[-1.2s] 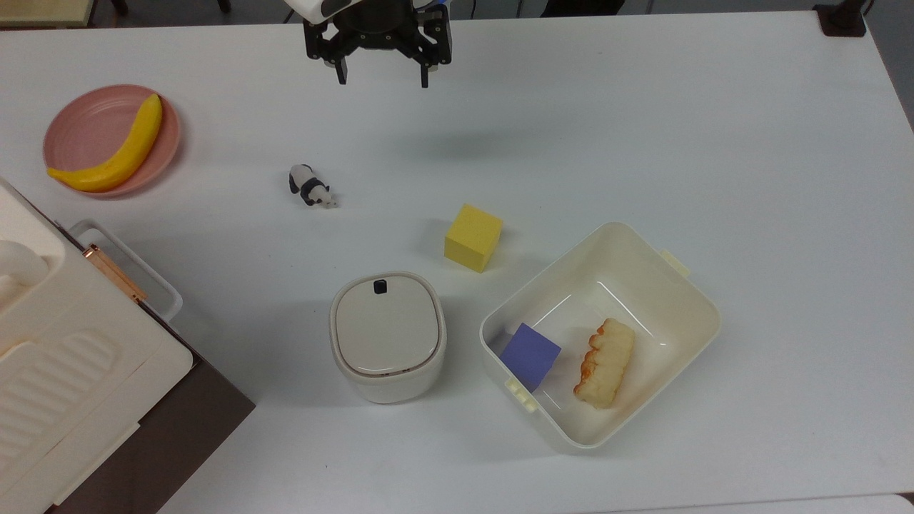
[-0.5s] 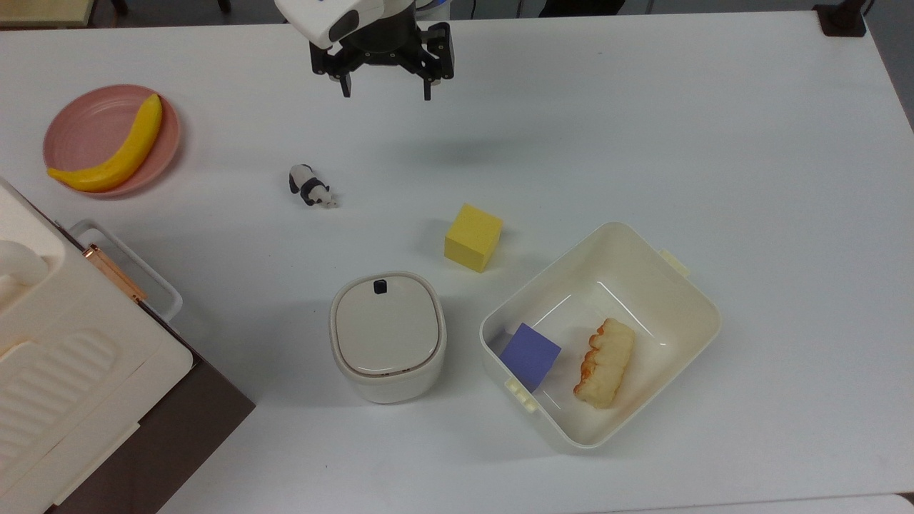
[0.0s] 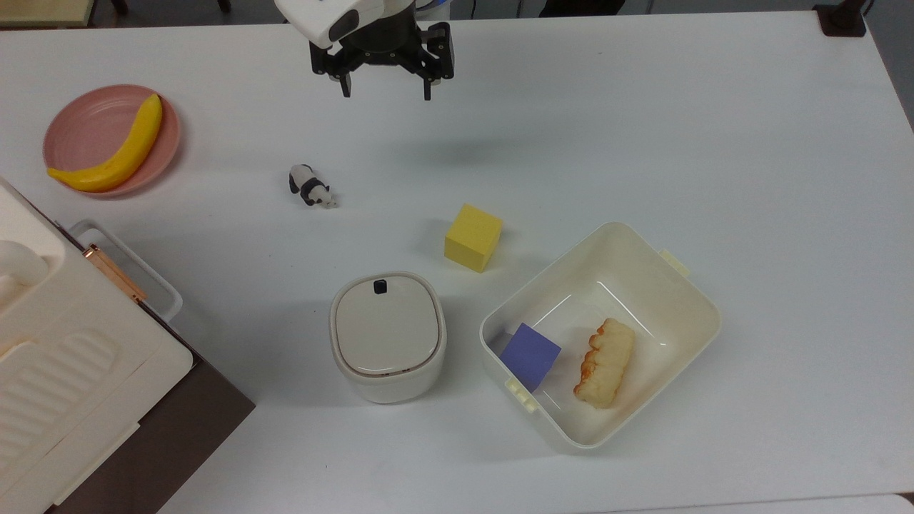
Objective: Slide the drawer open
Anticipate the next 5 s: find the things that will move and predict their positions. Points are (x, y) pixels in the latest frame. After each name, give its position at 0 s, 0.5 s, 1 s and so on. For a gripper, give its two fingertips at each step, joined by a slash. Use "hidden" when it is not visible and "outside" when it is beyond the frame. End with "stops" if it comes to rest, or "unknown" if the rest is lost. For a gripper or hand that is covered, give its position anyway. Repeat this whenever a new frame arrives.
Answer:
brown drawer with white handle: (76, 330) (76, 330) (76, 330) (76, 330) (76, 330) (76, 330) (76, 330) (76, 330) (76, 330) (76, 330) (100, 308)
gripper: (351, 91)/(425, 94) (351, 91)/(425, 94) (353, 92)/(425, 94) (354, 92)/(425, 94) (353, 95)/(424, 97) (268, 147)/(338, 133) (184, 201)/(245, 174) (121, 243)/(180, 223) (90, 248)/(150, 229) (99, 255)/(153, 235) (152, 260)/(187, 242)

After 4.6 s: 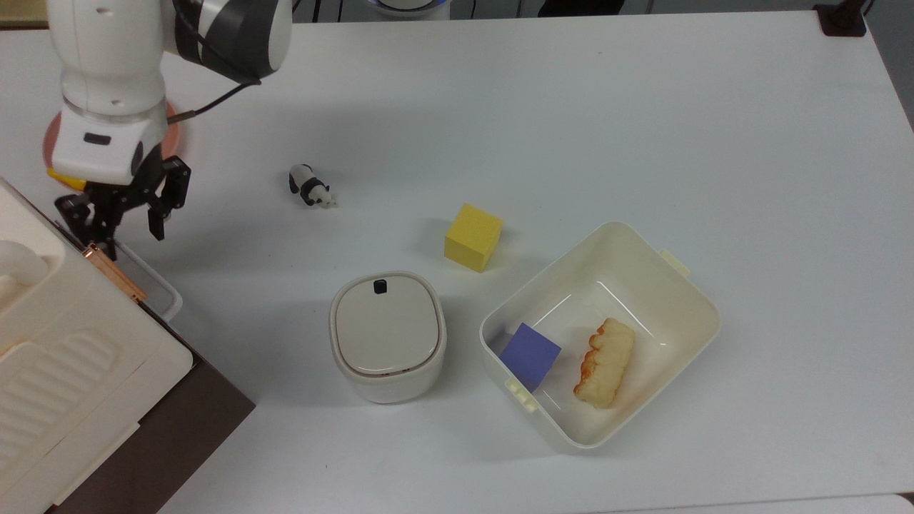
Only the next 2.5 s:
brown drawer with white handle: (76, 330) (108, 301) (115, 293) stops
gripper: (109, 258)/(156, 239) (171, 249)/(204, 231) (250, 203)/(277, 181) (318, 153)/(347, 126) (353, 108)/(426, 96) (366, 96)/(441, 104)

